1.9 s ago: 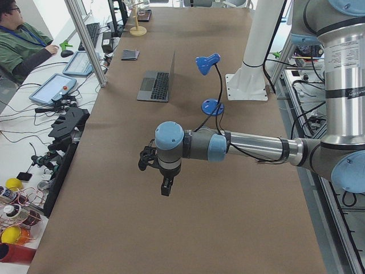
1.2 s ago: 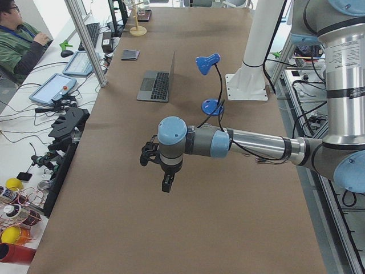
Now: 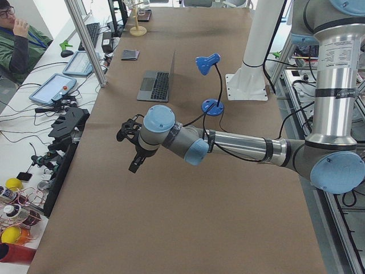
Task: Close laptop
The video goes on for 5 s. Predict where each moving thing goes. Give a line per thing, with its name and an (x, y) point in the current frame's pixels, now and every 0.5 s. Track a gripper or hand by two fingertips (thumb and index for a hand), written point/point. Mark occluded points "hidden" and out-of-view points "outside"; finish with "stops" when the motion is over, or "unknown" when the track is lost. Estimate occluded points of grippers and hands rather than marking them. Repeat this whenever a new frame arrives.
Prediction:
left gripper: (132, 172)/(133, 170) (135, 148)/(137, 145) (149, 121)/(151, 119) (163, 104)/(164, 102) (171, 97)/(172, 96) (179, 91)/(180, 90) (176, 89)/(177, 87) (173, 86)/(174, 84) (167, 85)/(167, 83) (160, 84)/(160, 83) (153, 85)/(154, 84)
right gripper: outside (176, 9)/(177, 7) (178, 15)/(180, 14) (181, 25)/(182, 24) (183, 34)/(184, 33) (185, 44)/(186, 42) (180, 47)/(181, 46) (176, 51)/(177, 50) (172, 52)/(173, 51) (168, 53)/(169, 52) (164, 55)/(165, 54)
person's hand: (17, 21)/(19, 19) (9, 28)/(13, 27) (21, 48)/(28, 47) (32, 60)/(39, 59) (31, 60)/(37, 59) (30, 60)/(36, 59) (29, 59)/(33, 58) (28, 59)/(31, 57) (28, 59)/(33, 58) (29, 59)/(35, 60) (30, 59)/(36, 62)

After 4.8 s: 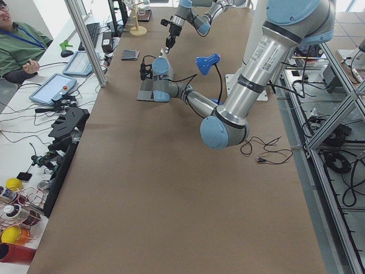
green-handled reacher stick: (76, 31) (76, 31) (76, 31) (76, 31) (76, 31) (76, 31) (76, 31) (76, 30) (75, 29) (72, 27) (55, 21)
left gripper: (155, 84)/(156, 82) (151, 88)/(151, 86) (146, 91)/(147, 90) (142, 95)/(142, 94) (141, 92)/(142, 91) (141, 91)/(142, 89) (135, 125)/(137, 123) (139, 153)/(141, 151) (146, 179)/(149, 177) (152, 199)/(156, 197) (151, 195)/(155, 194)
right gripper: (166, 54)/(167, 53) (160, 57)/(161, 56) (155, 60)/(156, 59) (149, 64)/(150, 63) (150, 53)/(151, 52) (152, 41)/(154, 40) (168, 23)/(169, 21) outside outside outside outside
person's hand: (30, 59)/(36, 62) (30, 60)/(36, 62) (30, 60)/(36, 62) (30, 60)/(36, 63) (30, 61)/(37, 64) (31, 63)/(37, 65) (32, 64)/(39, 66) (40, 58)/(47, 60) (52, 47)/(58, 50) (59, 38)/(65, 42) (48, 35)/(54, 39)

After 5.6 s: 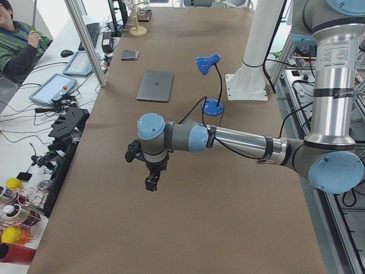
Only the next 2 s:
green-handled reacher stick: (35, 14) (43, 21) (51, 28) (40, 31) (12, 32)
person's hand: (33, 31)/(39, 35) (31, 42)/(37, 45) (29, 52)/(34, 54) (24, 54)/(30, 57) (16, 50)/(24, 52)

